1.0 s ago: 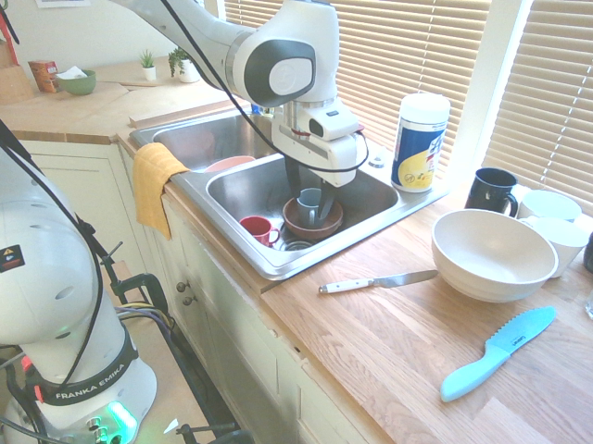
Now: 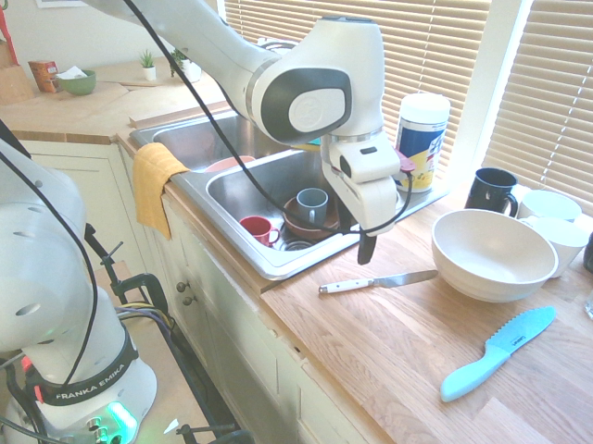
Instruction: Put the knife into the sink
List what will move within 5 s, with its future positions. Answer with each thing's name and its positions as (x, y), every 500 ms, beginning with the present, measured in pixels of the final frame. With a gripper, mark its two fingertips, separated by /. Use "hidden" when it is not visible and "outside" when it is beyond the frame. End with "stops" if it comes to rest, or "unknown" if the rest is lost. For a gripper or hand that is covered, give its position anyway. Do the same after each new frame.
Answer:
white-handled table knife: (378, 281) (378, 281) (378, 281) (378, 281) (377, 278) (369, 252) (361, 227) (349, 200) (322, 170) (320, 180) (323, 198)
gripper: (365, 263)/(349, 236) (351, 298)/(339, 267) (353, 305)/(340, 273) (355, 309)/(342, 278) (352, 300)/(345, 283) (351, 291)/(348, 285) (345, 275)/(344, 272) (323, 203)/(321, 202) (302, 175)/(301, 174) (302, 195)/(300, 194) (307, 212)/(305, 211)

